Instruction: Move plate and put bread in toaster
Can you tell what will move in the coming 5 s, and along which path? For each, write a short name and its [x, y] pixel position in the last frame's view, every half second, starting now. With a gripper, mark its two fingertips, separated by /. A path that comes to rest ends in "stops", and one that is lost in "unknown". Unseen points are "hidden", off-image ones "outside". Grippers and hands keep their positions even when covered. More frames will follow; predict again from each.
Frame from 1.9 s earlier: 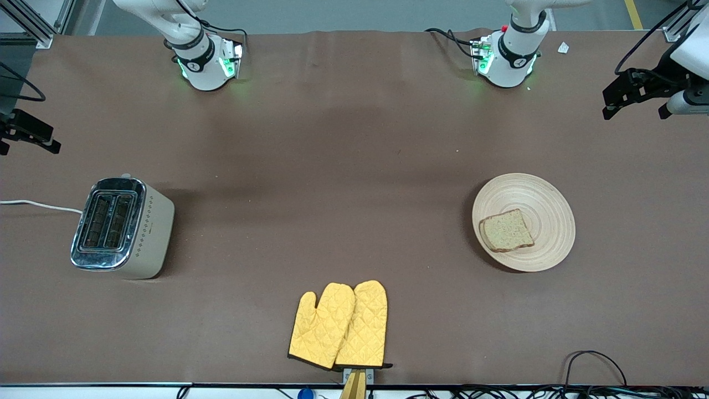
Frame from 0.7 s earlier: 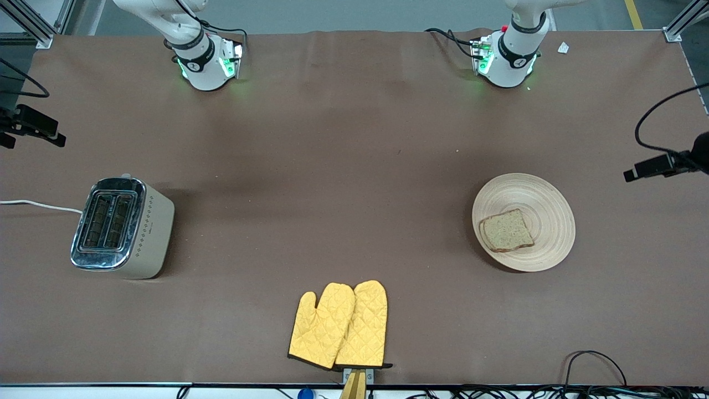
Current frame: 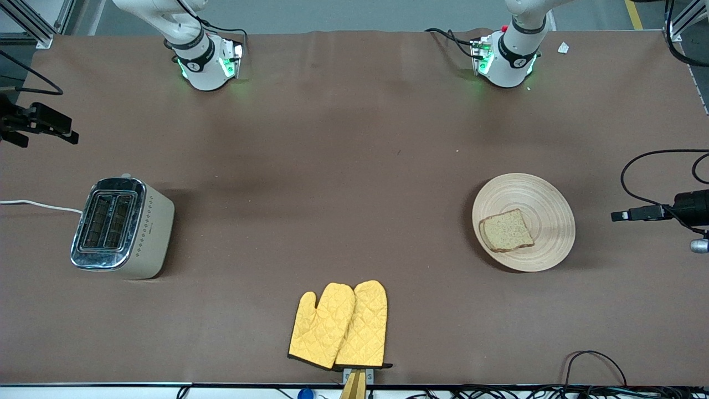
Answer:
round wooden plate: [524, 222] [524, 222] [524, 222] [524, 222] [521, 223] [498, 221] [430, 212] [359, 206] [328, 207] [321, 209] [320, 209]
slice of bread: [506, 231] [506, 231] [506, 231] [506, 231] [503, 232] [478, 229] [408, 218] [337, 213] [308, 215] stops
robot's left gripper: [613, 217]/[627, 217] [587, 223]/[592, 227] [573, 226]/[576, 229] [565, 227]/[566, 229] [565, 227]/[565, 228] [550, 234]/[550, 235] [480, 230]/[480, 232] [398, 220]/[399, 221] [365, 216]/[366, 217] stops
robot's right gripper: [35, 140]/[79, 136] [37, 139]/[82, 136] [38, 139]/[82, 135] [38, 139]/[82, 135] [38, 139]/[82, 135] [38, 139]/[82, 135] [34, 138]/[78, 136] [28, 138]/[73, 136] [29, 145]/[72, 142] [112, 191]/[148, 190] [174, 215]/[206, 215]

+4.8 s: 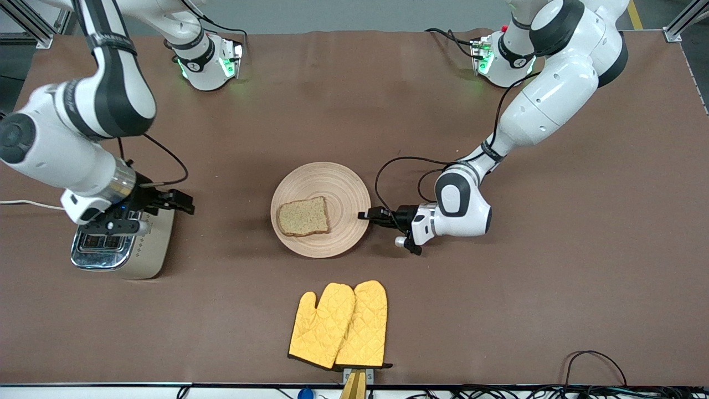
slice of bread: [304, 217] [304, 217] [304, 217] [304, 217] [304, 217] [302, 217] [295, 215] [288, 214] [248, 210] [182, 206] [134, 205]
robot's left gripper: [358, 215]/[363, 218] [399, 245]/[409, 249] [505, 259]/[514, 261] [567, 220]/[584, 220] [582, 171]/[615, 168] [593, 133]/[640, 131] [591, 135]/[638, 133] [587, 145]/[634, 144] stops
robot's right gripper: [160, 209]/[193, 208] [217, 223]/[248, 223] [270, 222]/[298, 221] [275, 220]/[294, 220] [276, 220]/[291, 219] [278, 221]/[291, 220] [282, 223]/[288, 223] [282, 217]/[283, 217] [234, 195]/[235, 195] [152, 185]/[153, 186] [89, 183]/[90, 183]

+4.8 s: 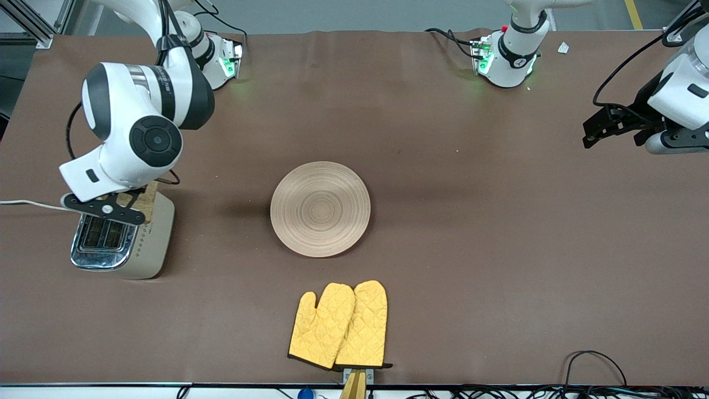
slice of bread: [136, 203] [127, 210] [118, 218] [110, 225] hidden hidden hidden hidden [110, 225] stops
robot's right gripper: [104, 181]/[105, 182] [68, 200]/[69, 200] [70, 204]/[71, 204] [76, 206]/[77, 207] [83, 209]/[84, 209] [101, 219]/[102, 219] [104, 219]/[129, 224] [144, 211]/[184, 222] [92, 182]/[137, 197] [28, 148]/[74, 158] [4, 139]/[49, 142]

